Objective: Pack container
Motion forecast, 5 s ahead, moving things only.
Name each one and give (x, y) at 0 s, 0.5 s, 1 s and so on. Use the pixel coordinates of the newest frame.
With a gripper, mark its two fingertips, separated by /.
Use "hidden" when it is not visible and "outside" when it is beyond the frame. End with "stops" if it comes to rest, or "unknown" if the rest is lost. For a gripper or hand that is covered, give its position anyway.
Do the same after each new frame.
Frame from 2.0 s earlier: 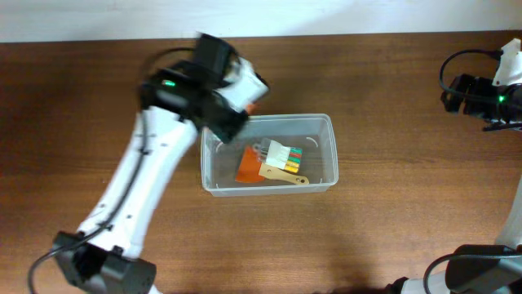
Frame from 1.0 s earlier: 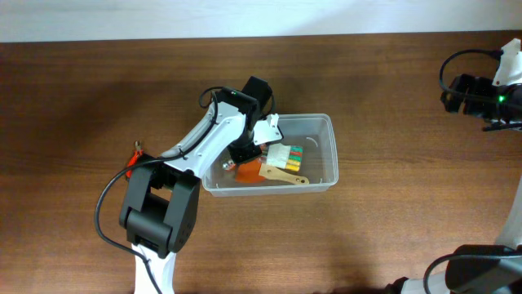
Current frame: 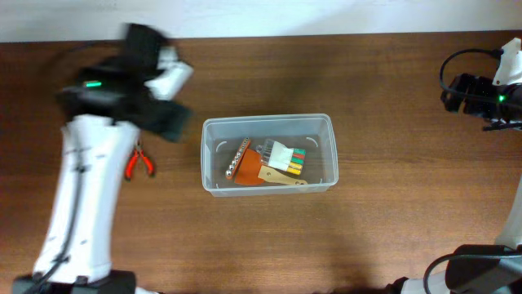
red-handled pliers: (139, 161) (139, 161) (139, 161) (139, 161) (139, 161) (139, 161) (139, 161) (139, 161) (141, 160) (145, 158) (150, 119)
robot's left gripper: (127, 105)/(172, 124) (78, 147)/(124, 144) (103, 168)/(141, 172) (99, 169)/(137, 172) (94, 166)/(132, 168) (111, 175)/(147, 175) (109, 168)/(144, 169) (119, 172)/(130, 172) (128, 170)/(130, 170) (132, 169)/(135, 169) (126, 141)/(129, 142)
robot's right gripper: (442, 96)/(486, 107) (442, 96)/(485, 107) (441, 97)/(484, 109) (441, 98)/(484, 110) (439, 102)/(482, 113) (439, 102)/(482, 113) (439, 102)/(482, 114) (438, 105)/(481, 117) stops

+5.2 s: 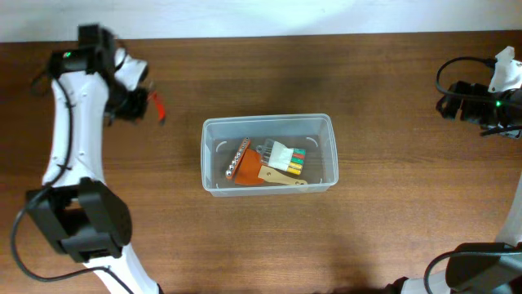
red-handled pliers: (152, 104) (246, 114) (250, 129) (253, 145) (255, 158) stops
robot's left gripper: (138, 114)/(141, 115) (229, 116)/(231, 118) (246, 154)/(247, 156) (239, 146)/(250, 164) (214, 92)/(243, 121) (133, 57)/(178, 69) (118, 102)/(167, 110) (107, 169)/(157, 169) (99, 184)/(151, 181) (107, 206)/(156, 205) (107, 207)/(156, 205)
robot's right gripper: (438, 106)/(480, 118) (438, 106)/(480, 118) (438, 105)/(481, 117) (438, 105)/(481, 117) (406, 80)/(451, 76) (380, 65)/(424, 54) (413, 95)/(466, 87) (395, 179)/(445, 173) (388, 194)/(435, 189) (387, 195)/(435, 190) (375, 204)/(424, 193)

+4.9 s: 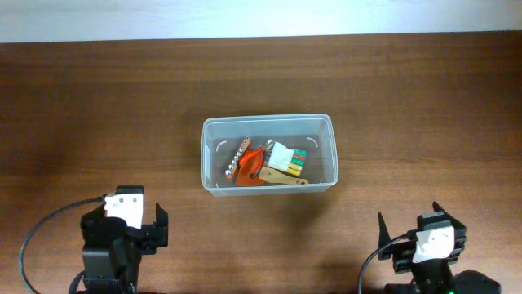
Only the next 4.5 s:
robot's left gripper: (107, 206)/(156, 205) (107, 207)/(156, 206) (107, 207)/(156, 206) (107, 207)/(156, 206) (111, 206)/(160, 206) (149, 182)/(194, 194) (142, 185)/(186, 190) stops
robot's right gripper: (380, 213)/(431, 203) (364, 181)/(411, 172) (369, 181)/(413, 180) stops

